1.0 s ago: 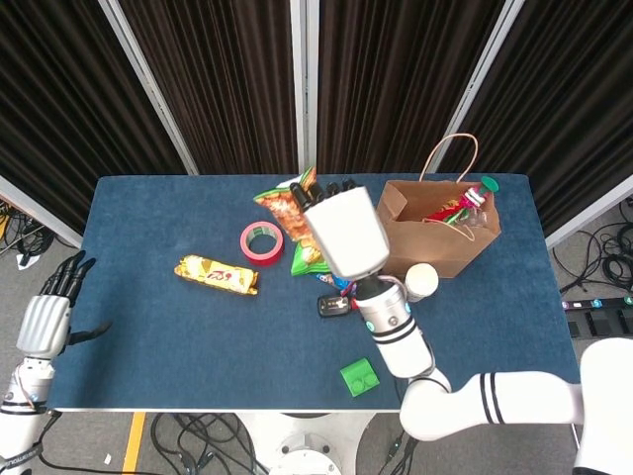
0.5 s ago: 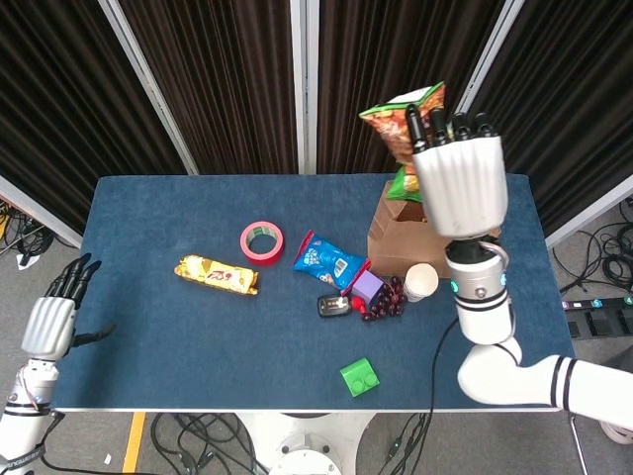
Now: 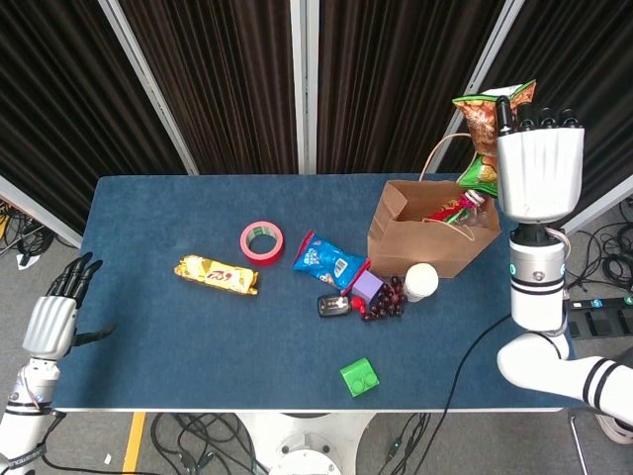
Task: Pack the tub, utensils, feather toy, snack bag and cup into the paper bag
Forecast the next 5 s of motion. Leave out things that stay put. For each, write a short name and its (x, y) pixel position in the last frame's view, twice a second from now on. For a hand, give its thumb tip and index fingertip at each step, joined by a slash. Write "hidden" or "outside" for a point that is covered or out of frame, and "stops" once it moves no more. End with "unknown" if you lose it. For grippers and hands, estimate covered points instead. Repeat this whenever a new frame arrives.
orange and green snack bag: (496, 139) (473, 156) (441, 171) (436, 185) (438, 194) (438, 199) (431, 198) stops
right robot hand: (500, 148)/(501, 97) (477, 164)/(477, 118) (444, 175)/(442, 134) (442, 181)/(439, 141) (446, 182)/(441, 139) (445, 182)/(436, 139) (453, 188)/(440, 134) (445, 274)/(431, 232) (462, 332)/(444, 295) (445, 320)/(428, 278) (433, 316)/(417, 278)

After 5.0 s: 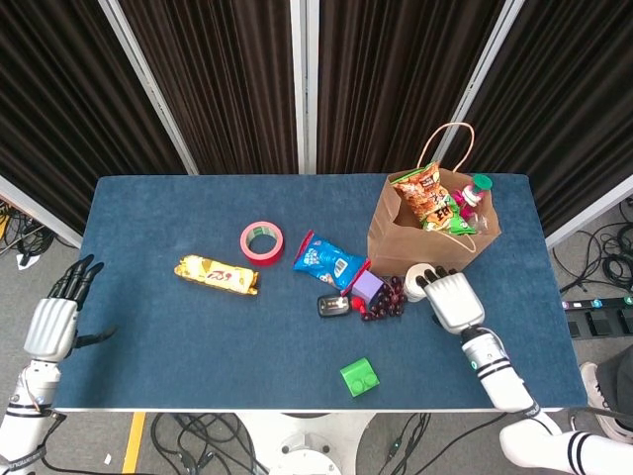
white paper cup: (420, 282) (420, 282) (420, 285) (412, 292) (404, 266) (407, 183) (457, 168) (455, 193) (463, 214) stops
right robot hand: (433, 316)/(417, 278) (423, 303)/(412, 278) (418, 301)/(412, 277) (413, 307)/(407, 286) (403, 288)/(399, 266) (398, 221)/(399, 191) (446, 194)/(445, 158) (441, 212)/(441, 177) (442, 219)/(440, 174) (420, 243)/(415, 200) (406, 290)/(395, 254)

